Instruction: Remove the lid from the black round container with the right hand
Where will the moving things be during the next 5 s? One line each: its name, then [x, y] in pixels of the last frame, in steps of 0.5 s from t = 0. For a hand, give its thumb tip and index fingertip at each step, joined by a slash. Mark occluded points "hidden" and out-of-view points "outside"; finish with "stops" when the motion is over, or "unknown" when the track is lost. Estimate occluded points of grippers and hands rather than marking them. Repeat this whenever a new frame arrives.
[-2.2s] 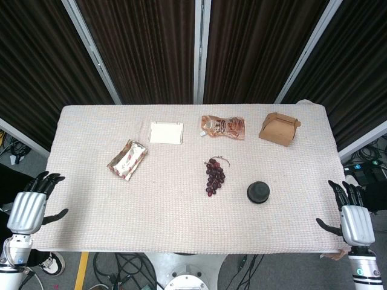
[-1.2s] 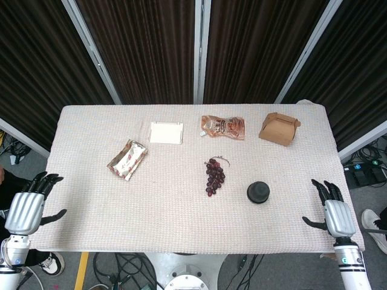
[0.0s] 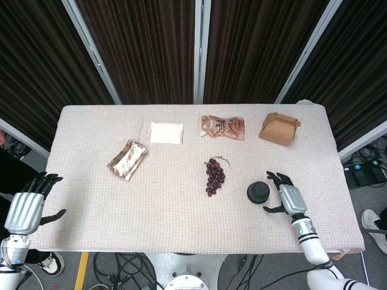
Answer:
black cup-shaped lid: [258, 192] [258, 192] [258, 192] [258, 192] [258, 192] [262, 189] [275, 174] [284, 166] [286, 166] [299, 161] [271, 173]
black round container base with dice: [258, 192] [258, 192] [258, 192] [258, 192] [258, 192] [261, 189] [273, 174] [282, 166] [284, 166] [296, 161] [270, 173]
right robot hand: [264, 207]/[267, 172] [259, 207]/[262, 172] [256, 206]/[259, 172] [257, 204]/[260, 172] [256, 203]/[258, 175] [260, 200]/[261, 176] [271, 187]/[275, 161] [279, 179]/[285, 152] [282, 179]/[286, 153] [292, 174]/[301, 147] [269, 185]/[271, 160]

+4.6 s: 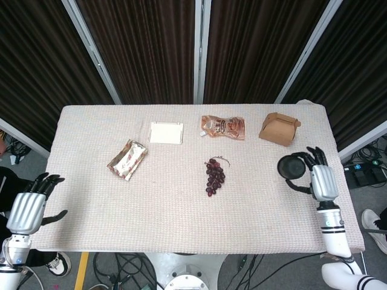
black cup-shaped lid: [291, 167] [266, 174] [250, 180] [247, 179] [233, 187] [254, 184] [261, 186] [262, 189] [262, 189] [265, 183] [288, 180]
black round container base with dice: [290, 167] [265, 174] [249, 180] [247, 179] [233, 187] [253, 184] [260, 186] [261, 189] stops
right robot hand: [287, 180]/[292, 154] [264, 187]/[265, 161] [249, 192]/[248, 167] [247, 191]/[245, 166] [235, 199]/[230, 175] [254, 196]/[252, 173] [260, 197]/[259, 175] [261, 200]/[262, 168] [263, 200]/[262, 171] [265, 195]/[265, 170] [286, 191]/[290, 167]

